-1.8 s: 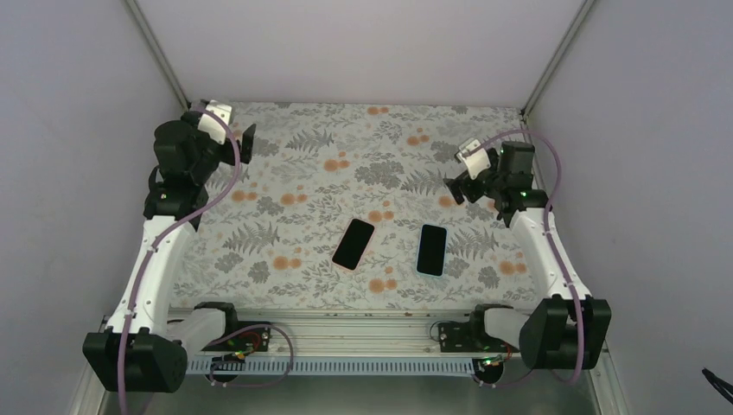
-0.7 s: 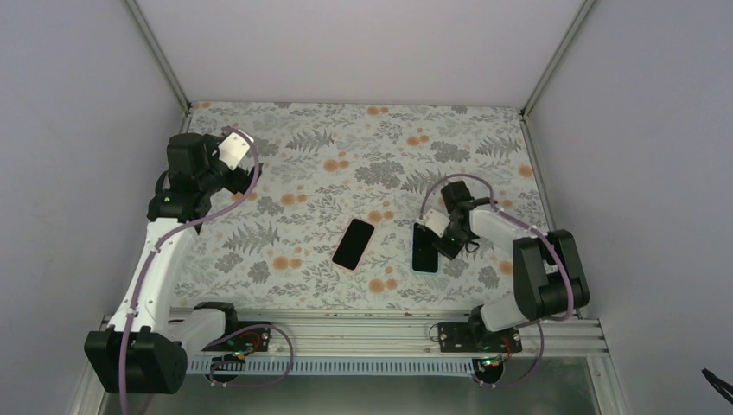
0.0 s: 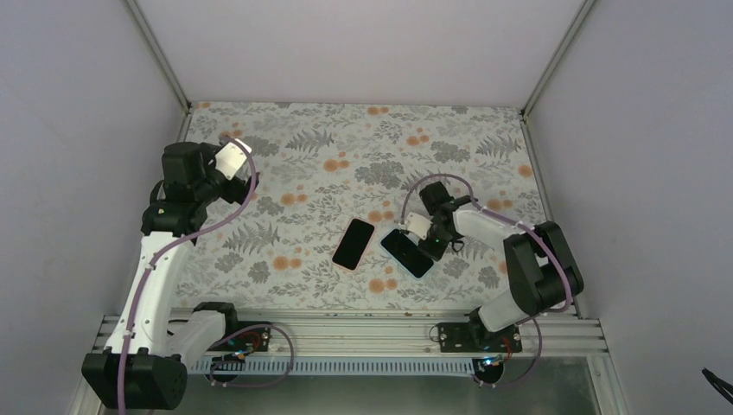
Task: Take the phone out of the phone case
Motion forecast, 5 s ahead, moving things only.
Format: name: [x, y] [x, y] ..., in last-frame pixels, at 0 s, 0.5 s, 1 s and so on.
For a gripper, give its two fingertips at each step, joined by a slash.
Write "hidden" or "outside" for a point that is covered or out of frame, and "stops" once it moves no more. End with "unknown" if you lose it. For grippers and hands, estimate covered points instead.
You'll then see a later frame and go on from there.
black phone: [407, 253] [395, 263] [389, 266] [386, 262] [385, 258] [384, 256] [384, 256] [383, 253] [375, 230] [359, 196] [344, 187]
light blue phone case: [407, 253] [395, 263] [389, 266] [386, 262] [385, 258] [384, 256] [384, 256] [383, 253] [375, 230] [359, 196] [344, 187]
phone in pink case: [353, 243] [353, 243] [353, 243] [351, 236] [349, 234] [347, 233] [347, 233] [346, 230] [345, 226] stops
robot's left gripper: [222, 149]/[257, 174] [229, 155]/[261, 180] [230, 155]/[262, 181] [227, 152]/[259, 176] [226, 151]/[260, 175] [227, 150]/[260, 173] [229, 154]/[262, 176] [242, 163]/[271, 186] [291, 164]/[308, 185] [319, 172]/[330, 182] [329, 183]/[336, 188]
robot's right gripper: [427, 253]/[427, 251] [416, 270]/[417, 269] [394, 299]/[394, 298] [373, 285]/[372, 281] [375, 275]/[370, 240] [389, 257]/[387, 226] [394, 269]/[391, 239] [395, 264]/[393, 239] [390, 246]/[392, 219] [370, 212]/[376, 183] [350, 200]/[356, 172]

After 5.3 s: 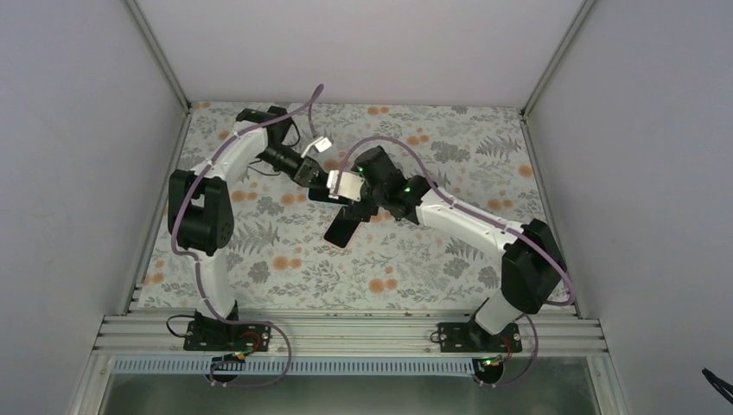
black phone: [339, 191] [339, 206] [339, 217] [340, 219] [341, 218] [342, 217] [343, 215] [344, 213] [346, 214] [349, 214] [345, 201]
light blue phone case: [339, 191] [339, 206] [339, 216] [340, 218] [341, 217] [342, 216] [343, 214] [344, 212] [346, 213] [349, 213] [345, 200]
robot's left gripper: [332, 187]/[333, 188] [330, 201]/[331, 203] [334, 214]/[334, 217] [334, 215]/[334, 218] [336, 217]/[336, 220] [337, 216]/[337, 219] [339, 213]/[339, 216] [340, 213]/[340, 216] [342, 217]/[342, 220] [344, 214]/[343, 218] [340, 196]/[340, 199]
robot's right gripper: [347, 205]/[355, 169] [370, 223]/[371, 188] [368, 229]/[366, 198] [372, 231]/[369, 203] [373, 233]/[370, 206] [376, 228]/[373, 203] [377, 223]/[376, 198] [377, 223]/[377, 198] [379, 219]/[380, 192] [379, 219]/[380, 192] [364, 202]/[366, 170]

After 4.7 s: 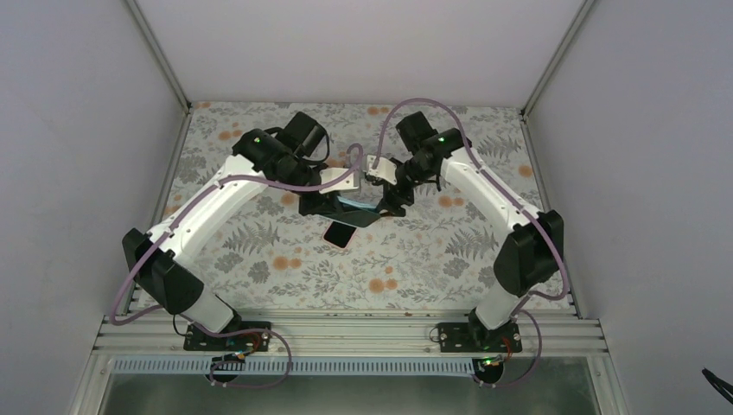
black phone: [349, 212] [341, 192] [328, 170] [324, 186] [320, 180] [315, 172] [339, 125] [355, 87] [361, 70] stops
light blue phone case: [349, 211] [341, 190] [328, 169] [324, 186] [320, 180] [315, 172] [339, 125] [356, 87] [362, 70] stops
robot's left gripper: [343, 208]/[343, 212] [335, 185]/[336, 189] [324, 164]/[325, 167] [320, 181]/[321, 183] [317, 174]/[318, 177] [324, 86]/[340, 124] [289, 76]/[320, 118] [335, 101]/[362, 136] [345, 77]/[376, 109] [349, 73]/[381, 104] [347, 80]/[377, 97]
robot's right gripper: [372, 215]/[373, 185] [357, 192]/[359, 160] [344, 168]/[342, 146] [331, 186]/[328, 166] [328, 179]/[328, 177] [326, 173]/[326, 171] [359, 127]/[360, 125] [370, 81]/[372, 80] stops

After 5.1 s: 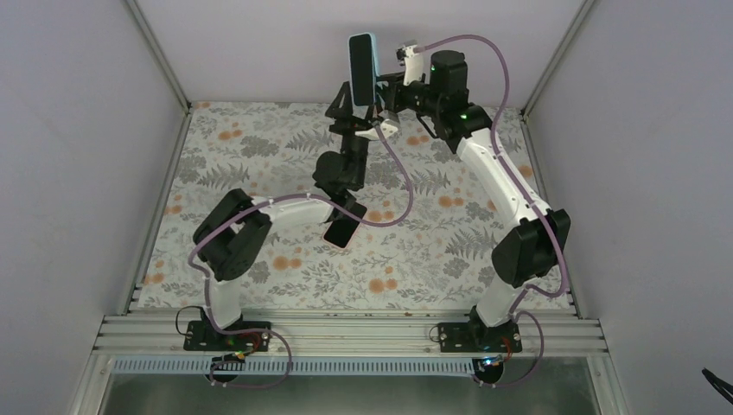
black phone: [363, 70] [362, 65] [361, 69] [292, 98] [277, 192] [280, 207] [289, 218] stops
light blue phone case: [364, 70] [365, 65] [373, 70] [423, 123] [408, 201] [406, 217] [421, 214] stops
robot's left gripper: [346, 83]/[374, 94] [351, 84]/[364, 88] [357, 90]/[359, 91] [288, 110]/[290, 111] [280, 195]/[280, 197] [283, 210]/[283, 212] [290, 225]/[290, 236] [313, 199]/[319, 234] [278, 111]/[309, 148] [252, 103]/[288, 130] [244, 104]/[282, 129]
robot's right gripper: [372, 81]/[373, 81] [366, 83]/[367, 82] [380, 84]/[382, 84] [438, 132]/[439, 132] [420, 207]/[421, 206] [414, 221]/[415, 221] [438, 216]/[444, 215] [461, 194]/[485, 181] [377, 203]/[394, 173] [340, 223]/[345, 191] [334, 205]/[343, 175]

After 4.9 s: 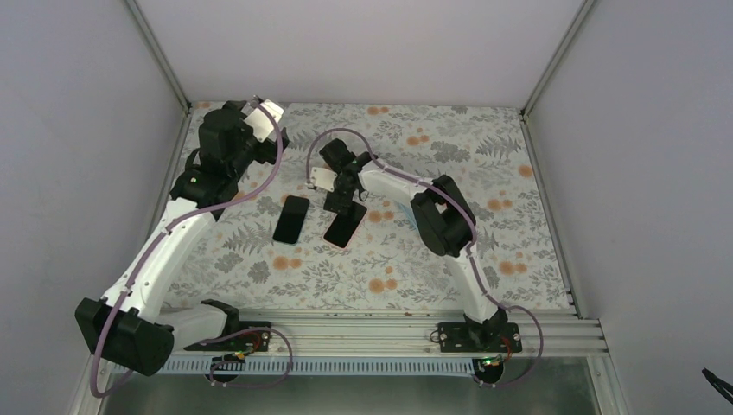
phone in pink case: [345, 224] [347, 227] [350, 231] [352, 234] [352, 234] [352, 234] [352, 234] [351, 229] [349, 211] [339, 196] [331, 189]
robot's left gripper: [245, 103]/[283, 129] [247, 107]/[284, 133] [250, 109]/[286, 136] [250, 114]/[286, 141] [253, 122]/[287, 150] [253, 127]/[286, 155] [263, 139]/[292, 166] [286, 157]/[307, 187] [314, 180]/[326, 202] [322, 188]/[331, 204] [327, 193]/[329, 199]
robot's right gripper: [333, 207]/[341, 177] [363, 214]/[373, 184] [370, 213]/[381, 181] [370, 251]/[366, 218] [358, 246]/[353, 215] [361, 250]/[357, 221] [364, 250]/[363, 223] [365, 245]/[364, 221] [362, 224]/[364, 196] [351, 211]/[354, 182] [342, 203]/[344, 174]

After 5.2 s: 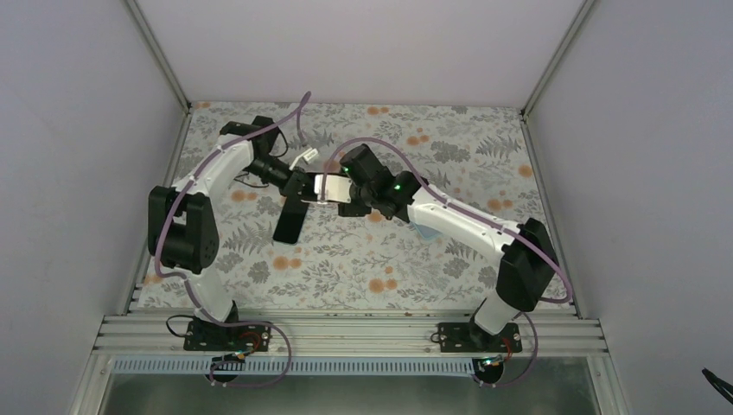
phone in pink case: [330, 188] [333, 196] [335, 209] [338, 219] [341, 228] [345, 239] [346, 245] [345, 240] [347, 235] [345, 232] [342, 228]
robot's left gripper: [323, 197]/[324, 198] [323, 203]/[323, 205] [323, 215]/[323, 218] [323, 220]/[323, 223] [325, 225]/[325, 228] [329, 248]/[328, 251] [329, 244]/[329, 248] [330, 238]/[330, 242] [331, 233]/[331, 237] [331, 231]/[330, 235] [327, 223]/[327, 227]
robot's right gripper: [341, 202]/[343, 172] [358, 210]/[362, 171] [365, 220]/[361, 187] [369, 227]/[363, 198] [373, 231]/[366, 205] [381, 216]/[378, 192] [390, 241]/[384, 212] [386, 248]/[378, 219] [384, 246]/[376, 218] [382, 234]/[376, 209] [371, 213]/[373, 190]

